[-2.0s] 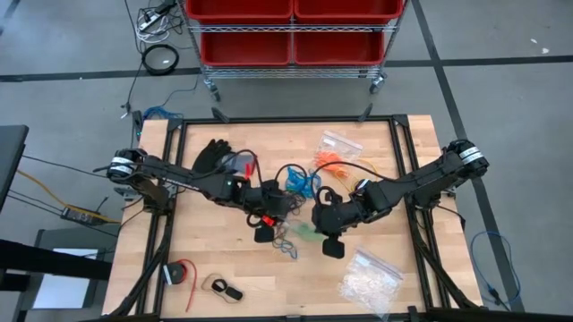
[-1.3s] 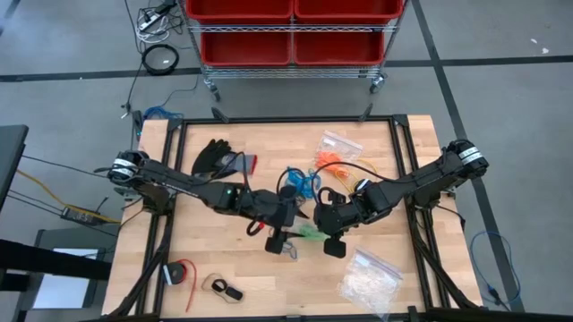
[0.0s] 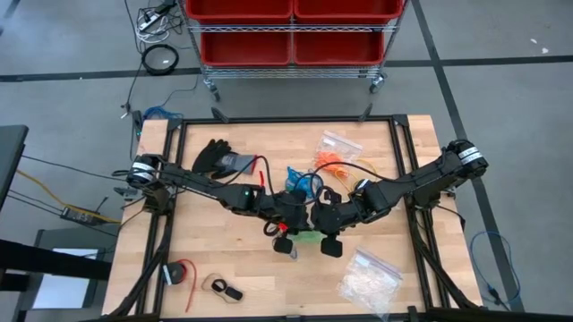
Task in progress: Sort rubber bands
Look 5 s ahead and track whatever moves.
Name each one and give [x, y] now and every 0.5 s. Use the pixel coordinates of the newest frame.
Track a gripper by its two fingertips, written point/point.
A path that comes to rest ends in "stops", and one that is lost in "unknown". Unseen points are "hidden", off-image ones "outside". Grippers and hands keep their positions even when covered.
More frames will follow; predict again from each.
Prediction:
clear zip bag of green rubber bands: [304, 229] [296, 229] stops
robot's left gripper: [311, 229]/[311, 230] [299, 227]/[299, 227] [298, 225]/[298, 225] [302, 230]/[302, 230] [300, 232]/[300, 232] [299, 232]/[299, 232] [299, 232]/[298, 232] [299, 232]/[299, 232] [294, 224]/[294, 227] [290, 222]/[289, 227] [285, 220]/[284, 221]
robot's right gripper: [315, 229]/[315, 229] [319, 228]/[319, 228] [315, 230]/[316, 227] [311, 235]/[312, 226] [306, 233]/[307, 228] [304, 234]/[305, 229] stops

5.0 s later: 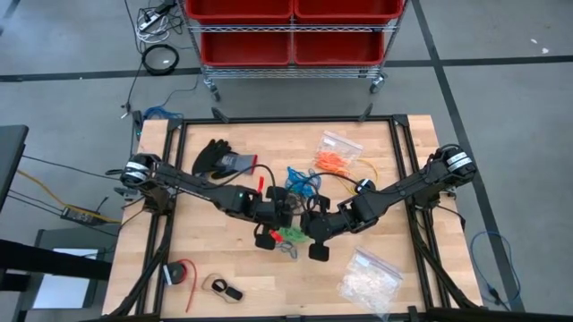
clear zip bag of green rubber bands: [292, 228] [292, 228] [292, 228] [291, 229] [291, 229] [292, 219] [295, 202] [305, 172] [310, 157] [316, 157] [321, 153]
robot's left gripper: [285, 220]/[284, 221] [278, 214]/[277, 220] [275, 216]/[275, 216] [270, 211]/[270, 214] [269, 212]/[269, 213] [258, 204]/[258, 206] [244, 209]/[244, 211] [244, 225]/[244, 227] [253, 231]/[253, 233] [255, 228]/[254, 231] [255, 225]/[255, 227]
robot's right gripper: [303, 231]/[303, 231] [304, 231]/[304, 231] [304, 231]/[304, 231] [305, 231]/[305, 231] [305, 231]/[305, 231] [305, 223]/[305, 223] [308, 191]/[308, 191] [318, 165]/[318, 165] [318, 148]/[318, 148] [338, 147]/[338, 147] [345, 149]/[345, 149]

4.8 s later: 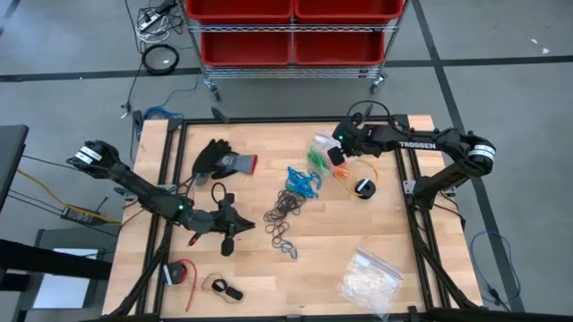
empty clear zip bag: [372, 278] [372, 278] [372, 278] [372, 278] [372, 278] [363, 275] [353, 271] [328, 273] [322, 273] stops
robot's right gripper: [345, 148]/[345, 148] [345, 145]/[346, 144] [344, 157]/[349, 153] [346, 235]/[348, 230] [360, 283]/[361, 279] [361, 269]/[361, 269] [343, 264]/[343, 264] [318, 250]/[318, 250] [316, 253]/[316, 253] [321, 260]/[321, 252] [318, 271]/[318, 257]

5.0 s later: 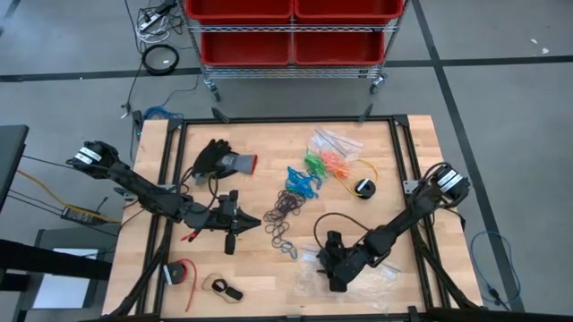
empty clear zip bag: [321, 273] [317, 271] [302, 257] [290, 241] [285, 235] [286, 234] [285, 233] [285, 233] [283, 234] [283, 229] [284, 227]
robot's left gripper: [261, 222]/[261, 224] [261, 222]/[261, 224] [262, 226]/[262, 228] [265, 221]/[265, 223] [273, 215]/[273, 222] [274, 217]/[272, 224] [274, 217]/[273, 219] [275, 218]/[275, 218] [273, 226]/[273, 226] [275, 234]/[275, 234] [274, 233]/[274, 233]
robot's right gripper: [318, 271]/[318, 257] [317, 261]/[317, 261] [302, 249]/[302, 249] [290, 234]/[290, 234] [288, 229]/[288, 229] [287, 226]/[287, 226] [284, 224]/[284, 224] [284, 223]/[284, 220] [288, 222]/[289, 215] [292, 231]/[292, 224] [293, 232]/[293, 226]

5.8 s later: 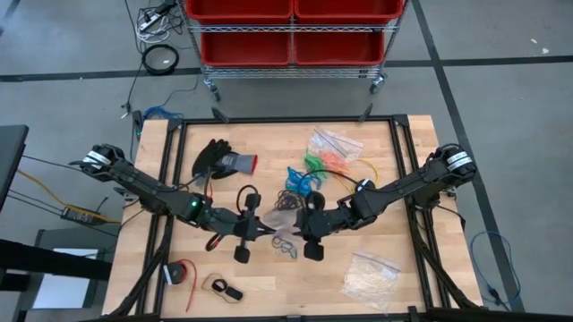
empty clear zip bag: [285, 224] [284, 228] [283, 231] [283, 230] [284, 228] [280, 228] [280, 231] [281, 235] [282, 238] [284, 240] [286, 240]
robot's left gripper: [275, 233]/[275, 233] [273, 234]/[273, 234] [273, 234]/[273, 235] [274, 236]/[274, 236] [275, 238]/[275, 238] [271, 250]/[271, 250] [273, 248]/[273, 248] [271, 245]/[271, 245] stops

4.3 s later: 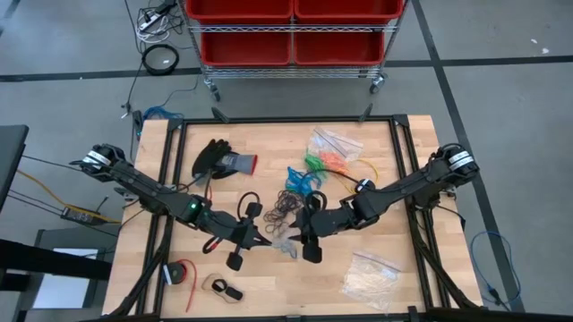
robot's left gripper: [271, 244]/[271, 244] [271, 244]/[271, 244] [271, 241]/[271, 241] [273, 237]/[272, 238] [277, 221]/[275, 232] [282, 237]/[278, 249] [290, 231]/[287, 242] [286, 231]/[284, 242] [283, 235]/[283, 235] stops
robot's right gripper: [289, 238]/[290, 228] [293, 234]/[295, 224] [298, 234]/[299, 227] [296, 232]/[296, 231] [298, 234]/[298, 234] [296, 233]/[296, 233] [290, 227]/[290, 227] [287, 229]/[287, 229] [292, 237]/[292, 237] [292, 231]/[292, 231] [290, 221]/[290, 221]

